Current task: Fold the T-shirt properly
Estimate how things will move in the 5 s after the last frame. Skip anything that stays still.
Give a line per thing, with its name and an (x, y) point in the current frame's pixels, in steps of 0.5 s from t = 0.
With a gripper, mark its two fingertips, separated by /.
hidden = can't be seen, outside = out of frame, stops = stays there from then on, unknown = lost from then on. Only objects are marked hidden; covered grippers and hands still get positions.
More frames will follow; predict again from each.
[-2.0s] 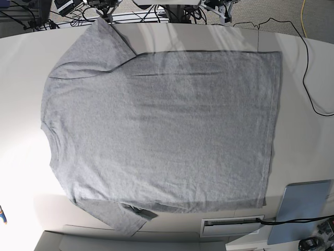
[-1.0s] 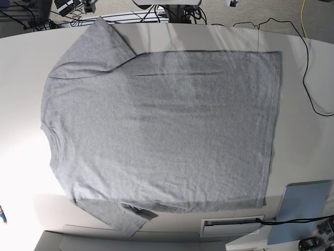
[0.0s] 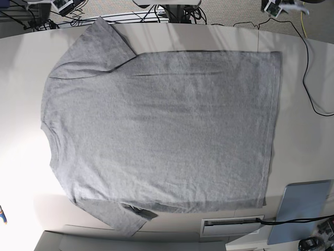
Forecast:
grey T-shirt: (157, 129) (157, 129) (157, 129) (156, 130) (156, 130) (156, 130) (156, 130) (156, 131) (156, 130) (155, 125) (154, 115)
robot's left gripper: (270, 15)/(264, 11) (275, 53)/(266, 41) (278, 63)/(270, 51) (273, 72)/(266, 61) (269, 71)/(267, 68) (267, 69)/(266, 67) (267, 69)/(266, 67) (267, 69)/(266, 67) (266, 69)/(265, 67) (265, 48)/(264, 47) (274, 33)/(273, 31)
robot's right gripper: outside (43, 31)/(36, 36) (42, 44)/(30, 53) (42, 50)/(31, 59) (51, 48)/(42, 60) (61, 40)/(57, 53) (72, 46)/(69, 58) (80, 56)/(77, 68) (77, 65)/(77, 67) (61, 48)/(61, 49) (62, 35)/(61, 36)

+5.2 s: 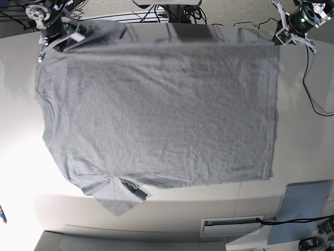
grey T-shirt: (153, 111) (154, 120) (155, 127) (157, 133) (157, 134) (157, 134) (157, 134) (156, 133) (151, 120) (145, 97) (146, 88)
robot's left gripper: (277, 45)/(276, 44) (283, 76)/(282, 75) (275, 93)/(274, 92) (271, 107)/(270, 107) (272, 117)/(271, 116) (277, 120)/(267, 113) (273, 116)/(263, 112) (252, 99)/(251, 99) (259, 74)/(258, 74) (257, 42)/(256, 42) (262, 33)/(260, 32)
robot's right gripper: (57, 47)/(57, 48) (54, 86)/(53, 87) (59, 104)/(59, 105) (63, 122)/(62, 123) (66, 129)/(66, 130) (65, 127)/(62, 131) (67, 121)/(61, 126) (64, 104)/(64, 104) (54, 84)/(53, 84) (48, 52)/(48, 52) (50, 49)/(50, 50)

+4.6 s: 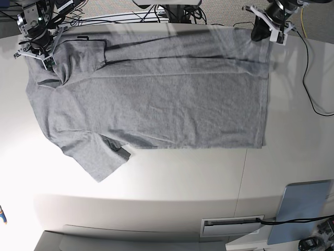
grey T-shirt: (144, 92) (147, 87) (148, 86) (148, 86) (148, 86) (148, 86) (148, 86) (148, 86) (147, 85) (146, 76) (145, 68)
robot's left gripper: (257, 37)/(255, 37) (265, 32)/(263, 32) (284, 72)/(273, 68) (279, 129)/(269, 128) (273, 142)/(264, 142) (260, 137)/(259, 137) (258, 136)/(257, 136) (258, 136)/(257, 135) (258, 136)/(257, 136) (263, 131)/(262, 131) (269, 94)/(268, 94)
robot's right gripper: (48, 52)/(48, 52) (47, 54)/(47, 54) (46, 86)/(41, 89) (53, 114)/(39, 119) (63, 113)/(49, 117) (61, 126)/(47, 130) (63, 149)/(51, 151) (80, 147)/(69, 147) (77, 145)/(76, 145) (59, 147)/(58, 147) (44, 107)/(43, 107)

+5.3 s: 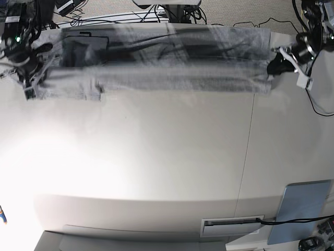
grey T-shirt: (146, 62) (147, 60) (147, 59) (147, 59) (147, 59) (155, 59) (158, 60) (140, 59) (132, 59) stops
robot's left gripper: (272, 75)/(272, 75) (271, 66)/(270, 66) (270, 65)/(270, 65) (283, 72)/(267, 70) (267, 64)/(254, 62) (275, 67)/(272, 67) (258, 75)/(255, 74) (179, 68)/(176, 66) (156, 72)/(153, 70) (147, 81)/(131, 69) (165, 81)/(149, 68)
robot's right gripper: (40, 80)/(39, 80) (45, 52)/(44, 52) (49, 51)/(38, 54) (49, 54)/(38, 58) (50, 57)/(38, 61) (50, 60)/(39, 64) (50, 62)/(39, 66) (50, 62)/(39, 66) (50, 62)/(39, 66) (50, 62)/(39, 66) (33, 59)/(23, 59)

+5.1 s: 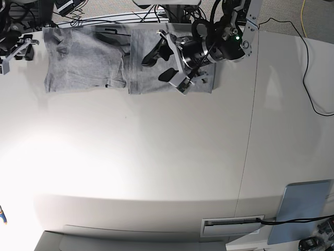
grey T-shirt: (130, 60) (130, 60) (121, 61) (111, 62) (108, 70) (131, 69) (139, 67) (143, 68) (145, 68) (146, 68) (153, 70)
robot's left gripper: (161, 80)/(146, 67) (159, 78)/(144, 65) (159, 78)/(144, 65) (167, 78)/(152, 64) (182, 70)/(167, 59) (178, 72)/(163, 61) (178, 72)/(163, 61) (181, 76)/(165, 65) (194, 93)/(178, 83) (159, 46)/(155, 42) (182, 52)/(178, 49)
robot's right gripper: (35, 56)/(26, 56) (63, 53)/(54, 52) (77, 55)/(69, 54) (63, 61)/(61, 61) (60, 81)/(58, 82) (131, 69)/(129, 70) (167, 51)/(160, 57) (179, 51)/(167, 64) (105, 91)/(90, 97) (97, 109)/(94, 109) (112, 92)/(112, 92)

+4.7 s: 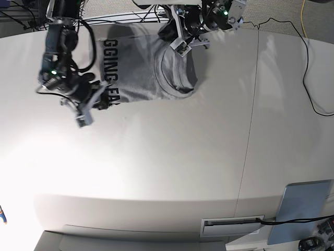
grey T-shirt: (146, 68) (158, 72) (170, 77) (177, 83) (179, 88) (180, 92) stops
robot's left gripper: (165, 40)/(161, 36) (209, 72)/(205, 70) (213, 103)/(209, 101) (232, 102)/(227, 101) (215, 79)/(210, 78) (217, 110)/(212, 109) (222, 102)/(218, 101) (239, 47)/(234, 46) outside outside outside
robot's right gripper: (106, 102)/(105, 103) (115, 86)/(114, 86) (138, 66)/(138, 66) (117, 72)/(117, 72) (116, 72)/(116, 72) (146, 63)/(146, 63) (105, 72)/(105, 73) (63, 23)/(63, 24) outside outside outside

